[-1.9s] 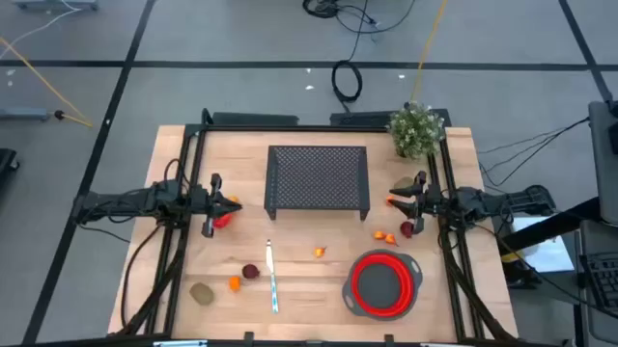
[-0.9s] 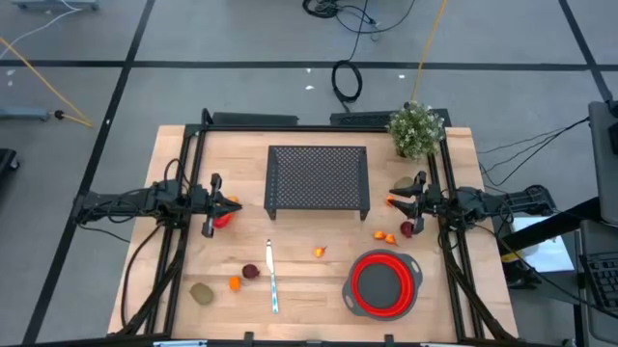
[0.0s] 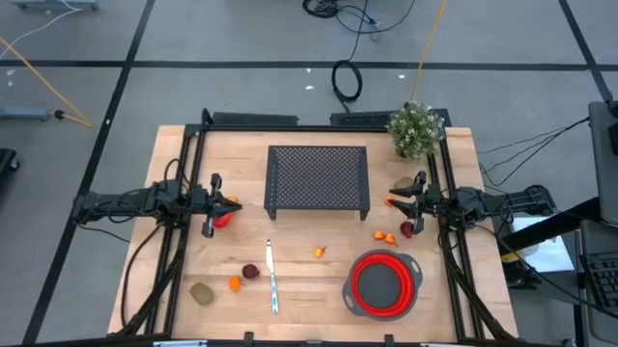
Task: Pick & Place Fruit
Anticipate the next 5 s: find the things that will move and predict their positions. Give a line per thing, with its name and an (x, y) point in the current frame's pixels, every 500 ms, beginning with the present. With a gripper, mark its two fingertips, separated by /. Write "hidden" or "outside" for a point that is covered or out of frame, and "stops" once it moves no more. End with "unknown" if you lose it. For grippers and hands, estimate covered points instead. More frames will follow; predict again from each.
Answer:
robot's right gripper: (389, 200)/(389, 192) (389, 199)/(389, 192) (389, 199)/(389, 192) (389, 199)/(389, 192) (389, 199)/(390, 191) (403, 186)/(402, 179) (405, 185)/(404, 178) (405, 184)/(404, 177) (405, 184)/(404, 177) (396, 196)/(395, 188) (382, 223)/(380, 214)

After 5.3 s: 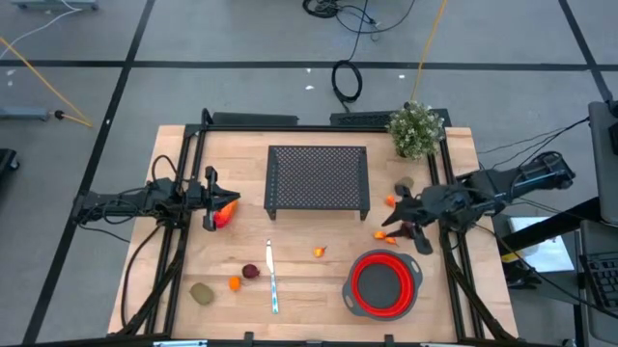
red and gray collapsible bowl: (382, 284) (382, 284) (382, 284) (382, 284) (382, 284) (383, 285) (388, 288) (387, 291) (371, 284) (345, 247) (332, 200)
robot's right gripper: (387, 236)/(384, 227) (402, 250)/(399, 241) (399, 252)/(396, 243) (399, 257)/(395, 244) (395, 263)/(390, 244) (390, 264)/(388, 247) (387, 260)/(386, 254) (382, 261)/(382, 261) (370, 260)/(370, 260) (352, 216)/(352, 216) (355, 174)/(355, 174)

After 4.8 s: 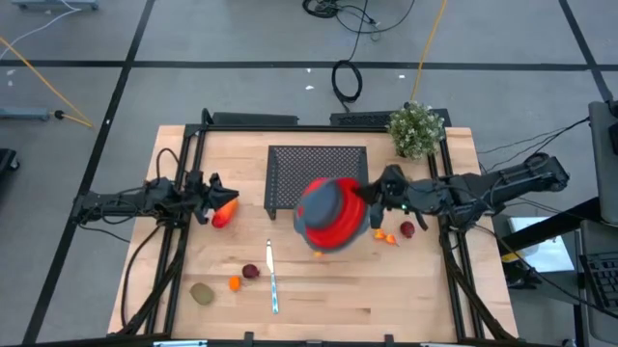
red and gray collapsible bowl: (331, 213) (332, 181) (327, 158) (330, 129) (331, 128) (331, 127) (331, 124) (330, 128) (328, 130) (323, 132) (317, 139)
robot's left gripper: (239, 193)/(238, 194) (232, 177)/(231, 178) (242, 168)/(241, 175) (271, 157)/(276, 171) (297, 149)/(304, 162) (304, 140)/(314, 150) (306, 141)/(307, 141) (305, 141)/(306, 141) (302, 140)/(303, 140) (297, 140)/(298, 140) (294, 150)/(295, 150)
robot's right gripper: (353, 186)/(353, 186) (358, 162)/(358, 162) (355, 142)/(355, 142) (365, 124)/(365, 124) (366, 122)/(366, 122) (366, 122)/(366, 122) (362, 124)/(362, 124) (355, 129)/(361, 126) (351, 136)/(362, 127) (348, 145)/(360, 134) (354, 153)/(362, 146)

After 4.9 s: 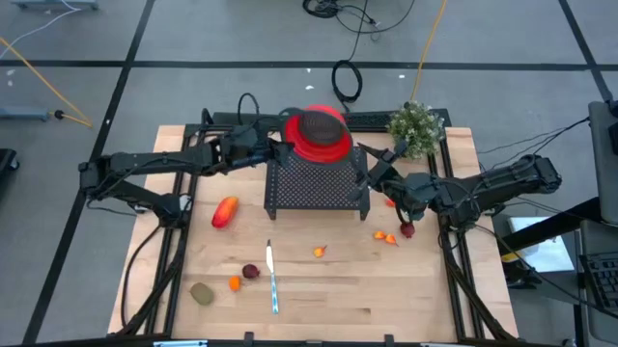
red and gray collapsible bowl: (318, 136) (314, 150) (307, 163) (301, 168) (296, 173) (295, 169) (298, 164) (302, 167) stops
robot's left gripper: (294, 145)/(294, 145) (292, 163)/(292, 163) (281, 167)/(281, 167) (263, 168)/(263, 168) (262, 178)/(262, 178) (268, 178)/(268, 177) (269, 171)/(269, 171) (275, 176)/(275, 176) (273, 177)/(274, 177) (272, 176)/(274, 175) (267, 178)/(270, 177)
robot's right gripper: (351, 153)/(360, 144) (359, 172)/(360, 172) (367, 198)/(367, 198) (376, 199)/(376, 199) (378, 212)/(378, 212) (389, 212)/(389, 212) (394, 225)/(394, 225) stops

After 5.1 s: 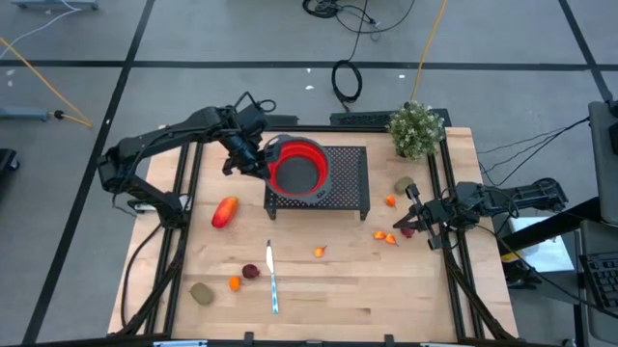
robot's left gripper: (266, 179)/(270, 177) (263, 180)/(274, 177) (260, 180)/(273, 176) (242, 171)/(254, 167) (220, 172)/(231, 172) (219, 166)/(230, 171) (216, 173)/(228, 179) (215, 177)/(226, 185) (214, 177)/(226, 185) (211, 185)/(224, 192) (207, 194)/(219, 202)
robot's right gripper: (393, 226)/(393, 226) (393, 226)/(393, 226) (393, 226)/(393, 226) (393, 225)/(393, 225) (393, 225)/(393, 225) (393, 226)/(393, 226) (391, 218)/(391, 218) (389, 201)/(389, 201) (389, 196)/(389, 196) (383, 201)/(383, 201) (382, 201)/(382, 201)

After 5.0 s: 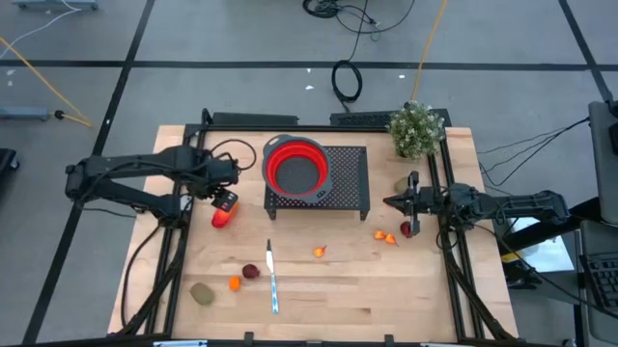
red-orange mango: (225, 212) (225, 212) (225, 212) (225, 212) (225, 212) (225, 212) (225, 212) (225, 212) (223, 212) (220, 209) (217, 198)
robot's left gripper: (207, 194)/(219, 202) (207, 198)/(219, 206) (212, 196)/(224, 206) (210, 191)/(227, 206) (208, 198)/(226, 212) (212, 201)/(231, 213) (211, 203)/(231, 213) (215, 208)/(234, 217) (213, 212)/(229, 219) (213, 215)/(226, 219) (209, 205)/(224, 208)

